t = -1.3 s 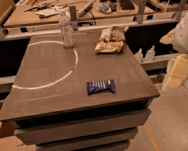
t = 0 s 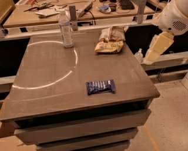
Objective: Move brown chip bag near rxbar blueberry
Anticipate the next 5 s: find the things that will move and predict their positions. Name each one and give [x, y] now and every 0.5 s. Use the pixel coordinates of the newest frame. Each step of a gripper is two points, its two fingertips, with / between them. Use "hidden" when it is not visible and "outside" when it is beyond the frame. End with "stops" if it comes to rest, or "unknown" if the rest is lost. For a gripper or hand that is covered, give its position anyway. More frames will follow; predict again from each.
robot gripper: [147, 63]/[152, 22] [142, 55]/[154, 22] [138, 52]/[154, 24] [134, 52]/[152, 28] [131, 52]/[150, 29] [123, 51]/[142, 33] [117, 51]/[134, 35] [112, 51]/[126, 37] [111, 51]/[119, 40] [111, 48]/[114, 44] [115, 49]/[117, 45]

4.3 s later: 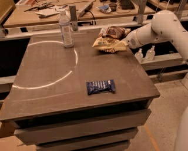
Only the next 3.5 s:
brown chip bag: [111, 39] [113, 42] [114, 46] [114, 52] [113, 58] [113, 60] [114, 62] [114, 63]
robot gripper: [110, 47]/[113, 43] [114, 49]/[116, 45] [117, 52]/[119, 49] [120, 58]/[121, 54] [123, 63]/[123, 59] [125, 67]/[125, 55] [127, 72]/[127, 51] [129, 75]/[128, 48]

